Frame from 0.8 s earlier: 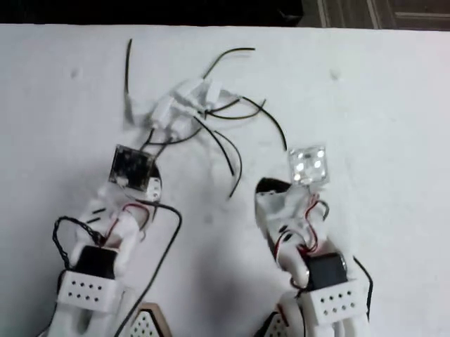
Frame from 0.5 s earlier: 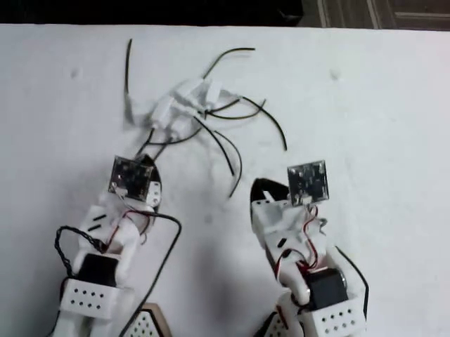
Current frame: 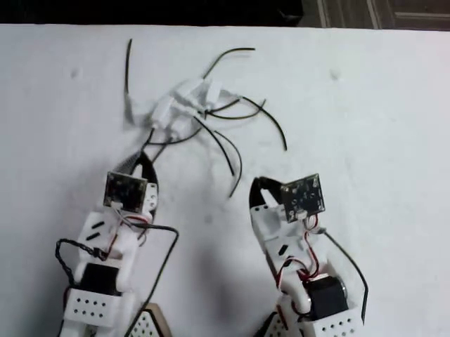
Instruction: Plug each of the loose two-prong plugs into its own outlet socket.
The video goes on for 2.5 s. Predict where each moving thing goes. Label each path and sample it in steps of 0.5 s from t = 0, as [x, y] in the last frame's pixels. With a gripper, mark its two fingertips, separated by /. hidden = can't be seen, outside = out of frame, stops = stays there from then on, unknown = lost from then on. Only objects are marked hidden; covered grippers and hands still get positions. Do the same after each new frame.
left gripper: [141, 150]/[143, 151] [133, 177]/[137, 177] [127, 202]/[132, 202] [124, 216]/[129, 217] stops
right gripper: [256, 178]/[261, 177] [257, 203]/[262, 202] [259, 227]/[264, 225] [262, 237]/[266, 236] stops

